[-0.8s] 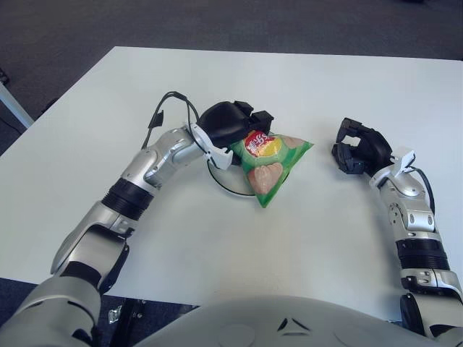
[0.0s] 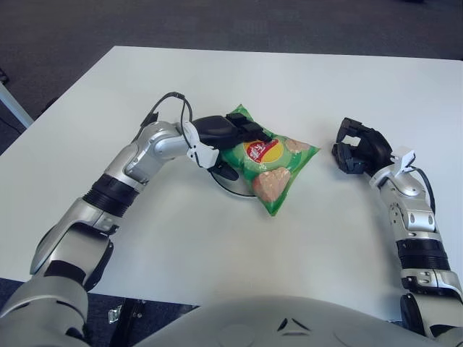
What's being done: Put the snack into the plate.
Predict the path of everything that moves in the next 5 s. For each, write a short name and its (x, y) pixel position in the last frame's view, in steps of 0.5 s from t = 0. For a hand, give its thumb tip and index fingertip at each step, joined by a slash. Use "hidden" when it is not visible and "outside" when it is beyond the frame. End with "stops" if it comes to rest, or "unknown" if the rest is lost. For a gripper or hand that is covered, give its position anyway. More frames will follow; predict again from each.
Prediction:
left robot hand: (237, 178)/(271, 140) (230, 183)/(274, 131) (225, 173)/(269, 109) (214, 157)/(244, 83) (203, 141)/(220, 57) (172, 119)/(179, 50) (154, 80)/(145, 50) (140, 78)/(123, 60) (156, 114)/(138, 95) (157, 123)/(157, 114) (161, 126)/(166, 119)

